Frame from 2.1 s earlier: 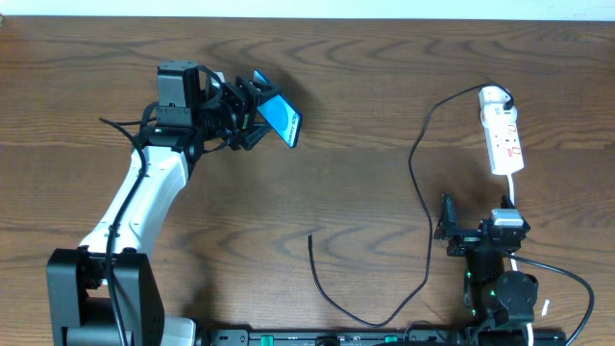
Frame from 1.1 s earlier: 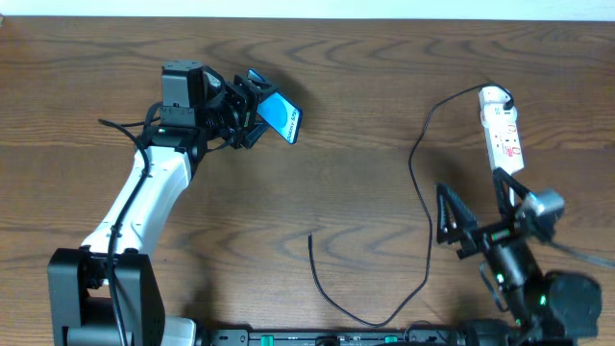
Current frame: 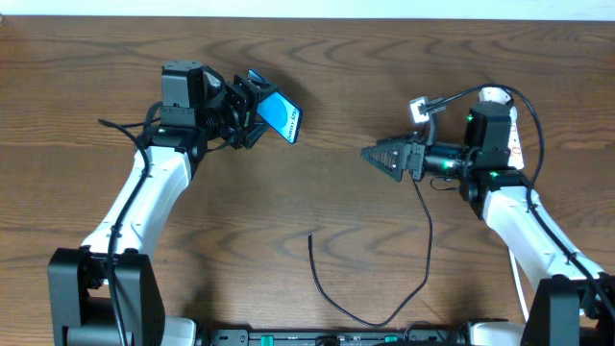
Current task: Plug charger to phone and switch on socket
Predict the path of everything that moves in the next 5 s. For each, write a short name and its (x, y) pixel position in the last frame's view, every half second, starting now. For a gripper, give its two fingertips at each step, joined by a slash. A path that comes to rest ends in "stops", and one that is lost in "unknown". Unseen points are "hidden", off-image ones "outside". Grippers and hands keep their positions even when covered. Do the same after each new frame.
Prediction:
blue Galaxy smartphone: (275, 107) (275, 107) (285, 109) (295, 112) (307, 115) (318, 118) (322, 120) (324, 121) (327, 123) stops
robot's left gripper: (268, 118)/(275, 88) (268, 118)/(275, 88) (278, 121)/(288, 92) (287, 125)/(298, 95) (300, 130)/(312, 101) (311, 133)/(324, 104) (314, 134)/(327, 105) (314, 134)/(327, 105) (319, 137)/(332, 108) stops
robot's right gripper: (363, 153)/(376, 144) (353, 154)/(370, 142) (322, 149)/(348, 131) (315, 140)/(342, 127) (310, 142)/(336, 131) (315, 140)/(336, 132) (319, 139)/(336, 133) (321, 139)/(337, 134) (321, 138)/(337, 134) (325, 137)/(335, 135) (332, 134)/(332, 134)

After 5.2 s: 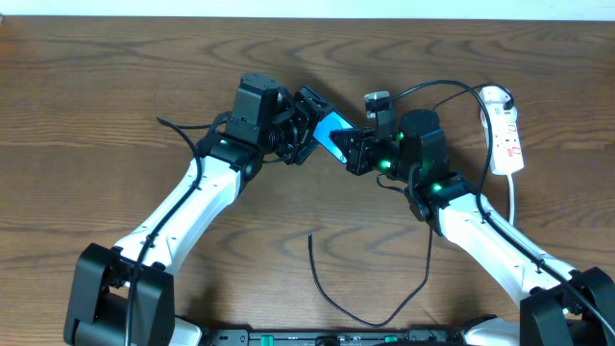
blue Galaxy smartphone: (329, 125) (344, 116) (359, 108) (358, 110) (341, 109) (326, 101) (319, 95) (317, 96) (312, 100) (309, 104) (307, 106)
robot's left gripper: (318, 137)/(332, 108) (317, 139)/(334, 103) (307, 135)/(320, 97) (302, 133)/(312, 94) (300, 125)/(310, 87) (295, 114)/(305, 76) (295, 110)/(302, 71) (299, 103)/(303, 63) (300, 104)/(304, 63) (301, 99)/(304, 70) (302, 94)/(304, 76)
robot's right gripper: (333, 134)/(333, 134) (334, 134)/(334, 134) (370, 115)/(370, 115) (366, 118)/(366, 119) (348, 120)/(348, 120) (333, 108)/(333, 108) (323, 103)/(323, 103) (323, 104)/(323, 104) (315, 109)/(315, 109) (314, 110)/(314, 110) (311, 113)/(311, 113)

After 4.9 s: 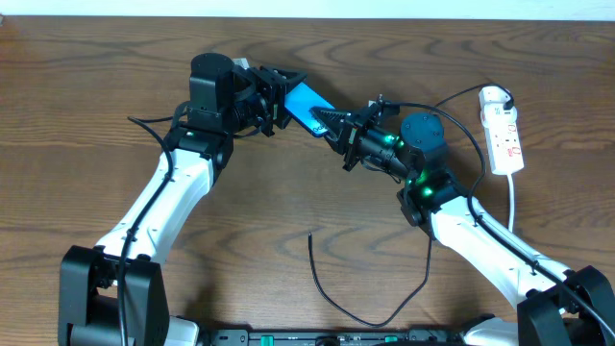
blue Galaxy smartphone: (307, 106) (307, 106) (307, 106) (307, 106) (310, 106) (288, 100) (249, 97) (218, 102) (197, 111) (189, 115) (190, 117)
robot's left gripper: (302, 95)/(304, 75) (302, 92)/(304, 78) (303, 89)/(304, 81) (303, 86)/(303, 85) (303, 87)/(303, 85) (292, 82)/(292, 81) (237, 72)/(237, 71) (226, 81)/(226, 80) (202, 83)/(203, 82) (196, 90)/(196, 89) (196, 90)/(196, 89)
robot's right gripper: (311, 113)/(311, 113) (311, 113)/(311, 114) (311, 114)/(311, 114) (311, 114)/(311, 114) (310, 98)/(304, 134) (309, 96)/(304, 137) (312, 95)/(309, 132) (304, 108)/(315, 122) (300, 162)/(326, 173) (299, 206)/(330, 213) (294, 236)/(336, 234)

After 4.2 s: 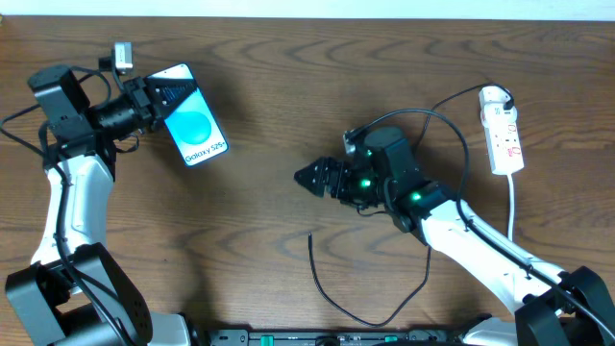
robot's right gripper: (296, 179)/(325, 189) (294, 223)/(332, 226) (301, 241)/(345, 239) (297, 228)/(343, 228) (295, 244)/(341, 243) (299, 248)/(340, 247) (303, 247)/(332, 247) (301, 250)/(327, 248) (307, 250)/(317, 249) (313, 250)/(313, 250) (309, 239)/(309, 239)

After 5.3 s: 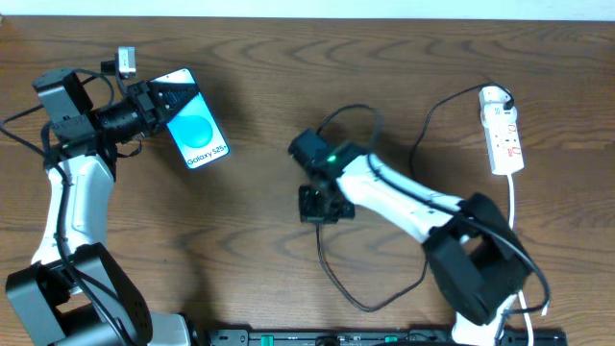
blue Galaxy smartphone: (190, 118) (190, 118) (190, 118) (190, 118) (190, 118) (190, 118) (204, 95) (218, 82) (231, 84) (244, 86) (244, 86)
black charger cable: (428, 220) (421, 215) (419, 212) (418, 213) (419, 216) (419, 218) (408, 214) (400, 211) (397, 209) stops
robot's left gripper: (195, 89)/(195, 88) (195, 89)/(195, 88) (195, 89)/(195, 88) (195, 89)/(195, 88) (195, 89)/(195, 88) (195, 89)/(196, 88) (205, 63)/(205, 63) (223, 40)/(223, 39) (248, 47)/(248, 46) (253, 52)/(253, 52) (253, 52)/(253, 52)
robot's right gripper: (316, 219)/(316, 219) (292, 171)/(292, 171) (282, 175)/(282, 175) (289, 168)/(289, 168) (292, 186)/(292, 186) (289, 201)/(289, 201) (280, 178)/(280, 178) (276, 164)/(276, 164) stops

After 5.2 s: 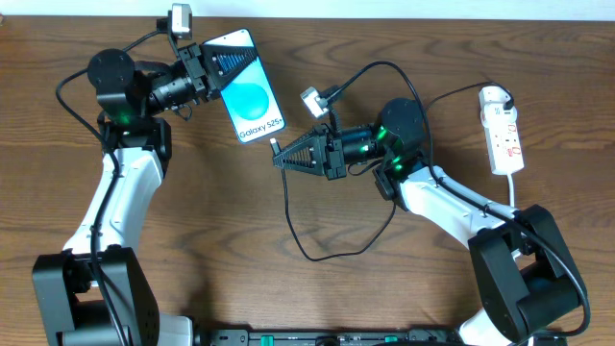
robot's left gripper: (253, 53)/(253, 52) (258, 53)/(258, 52) (262, 53)/(262, 53) (263, 54)/(263, 53) (263, 54)/(263, 53) (264, 54)/(264, 54) (263, 54)/(263, 54) (262, 53)/(262, 53) (262, 52)/(262, 52) (273, 62)/(273, 62) (271, 65)/(271, 65)
robot's right gripper: (276, 161)/(276, 161) (276, 161)/(276, 161) (273, 164)/(273, 164) (275, 161)/(275, 161) (276, 160)/(276, 160) (276, 159)/(276, 159) (275, 157)/(275, 157) (274, 153)/(274, 153) (274, 150)/(274, 150) (272, 138)/(272, 136) (277, 137)/(277, 132)

